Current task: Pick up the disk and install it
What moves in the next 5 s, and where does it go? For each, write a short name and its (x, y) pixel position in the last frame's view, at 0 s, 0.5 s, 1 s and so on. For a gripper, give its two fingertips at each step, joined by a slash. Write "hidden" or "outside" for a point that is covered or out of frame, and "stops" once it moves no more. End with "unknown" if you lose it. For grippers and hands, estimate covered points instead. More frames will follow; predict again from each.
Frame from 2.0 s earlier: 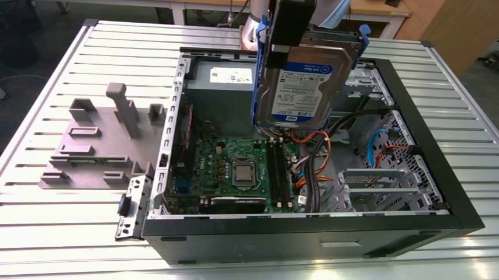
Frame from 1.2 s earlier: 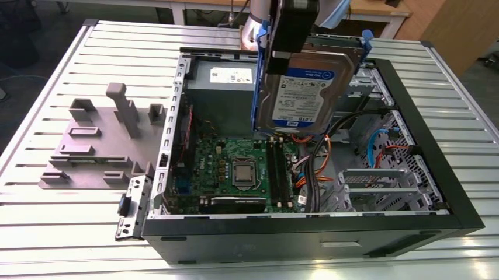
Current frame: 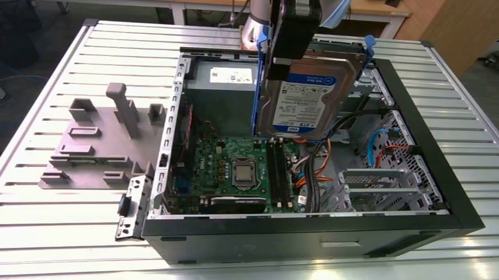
hard disk in blue caddy: (306, 90) (310, 91) (315, 91) (320, 92) (326, 93) (331, 94) (337, 95) (341, 99) (345, 103) (350, 107) (354, 111)
gripper: (277, 61)/(277, 76) (278, 61)/(279, 76) (288, 61)/(289, 77) (298, 62)/(300, 77) (305, 62)/(308, 77) (308, 63)/(310, 78) (309, 65)/(311, 81) (310, 68)/(313, 84) (312, 71)/(315, 88) (315, 77)/(318, 94) (326, 83)/(330, 101)

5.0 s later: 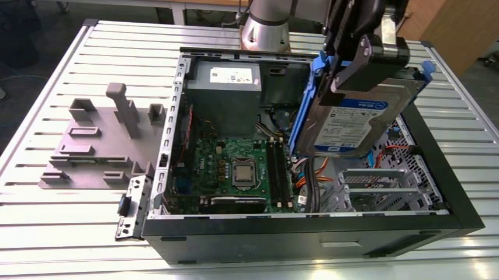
hard disk in blue caddy: (354, 111) (359, 113) (361, 113) (362, 114) (363, 116) (368, 117) (375, 117) (376, 118) stops
gripper: (326, 83)/(330, 101) (332, 84)/(336, 102) (332, 84)/(336, 102) (332, 86)/(336, 104) (334, 88)/(338, 106) (339, 89)/(344, 107) (345, 89)/(350, 108) (346, 90)/(351, 108) (347, 90)/(352, 108) (347, 91)/(352, 109) (350, 92)/(355, 110)

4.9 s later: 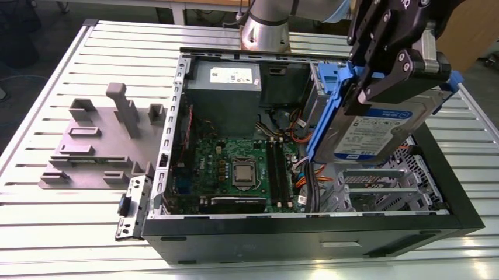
hard disk in blue caddy: (378, 120) (384, 121) (388, 122) (392, 124) (395, 128) (399, 130) (404, 133) (408, 135) (412, 136) (415, 136) (417, 138)
gripper: (349, 92)/(354, 110) (355, 93)/(360, 111) (359, 95)/(365, 113) (362, 97)/(368, 116) (364, 101)/(370, 119) (368, 102)/(375, 121) (373, 105)/(380, 124) (377, 107)/(384, 126) (384, 109)/(391, 127) (386, 109)/(394, 128) (388, 111)/(396, 129)

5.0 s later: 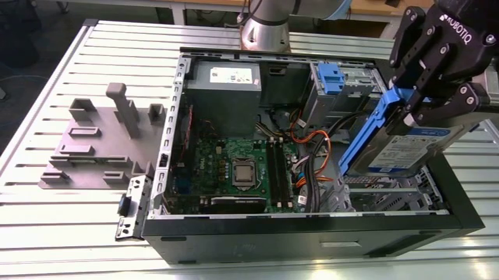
hard disk in blue caddy: (417, 138) (419, 139) (419, 141) (420, 143) (420, 144) (420, 146) stops
gripper: (388, 111)/(396, 129) (391, 112)/(399, 130) (392, 114)/(399, 133) (392, 116)/(400, 135) (392, 118)/(400, 137) (392, 120)/(400, 138) (392, 121)/(400, 139) stops

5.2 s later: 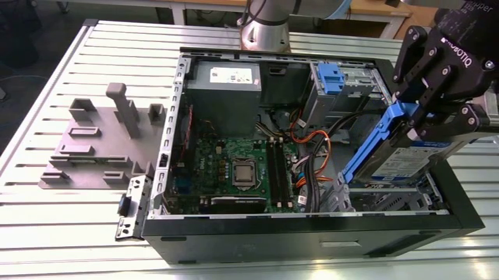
hard disk in blue caddy: (419, 149) (419, 149) (419, 149) (419, 150) (418, 151) (418, 152) (417, 152) (415, 155) (413, 157) (411, 159) (408, 162)
gripper: (390, 124)/(398, 143) (391, 123)/(398, 141) (391, 123)/(398, 141) (391, 122)/(399, 141) (391, 123)/(399, 141) (389, 125)/(397, 143) (389, 126)/(397, 144) (388, 126)/(396, 145) (386, 129)/(393, 148) (383, 133)/(390, 151) (380, 136)/(387, 154)

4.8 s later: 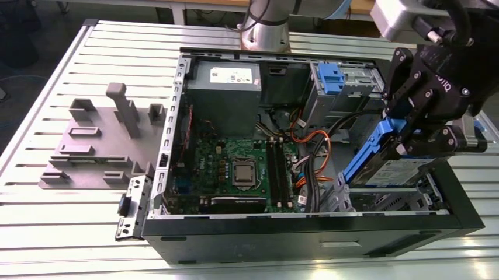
hard disk in blue caddy: (409, 160) (407, 163) (405, 165) (403, 168) (400, 170) (398, 173) (396, 175) (394, 177) (392, 179) (390, 181) (388, 183)
gripper: (381, 135)/(388, 153) (379, 138)/(386, 156) (377, 141)/(384, 159) (375, 144)/(382, 162) (374, 147)/(380, 165) (372, 150)/(378, 167) (370, 152)/(376, 170) (368, 155)/(374, 173) (366, 158)/(371, 176) (364, 161)/(369, 178) (363, 163)/(368, 180)

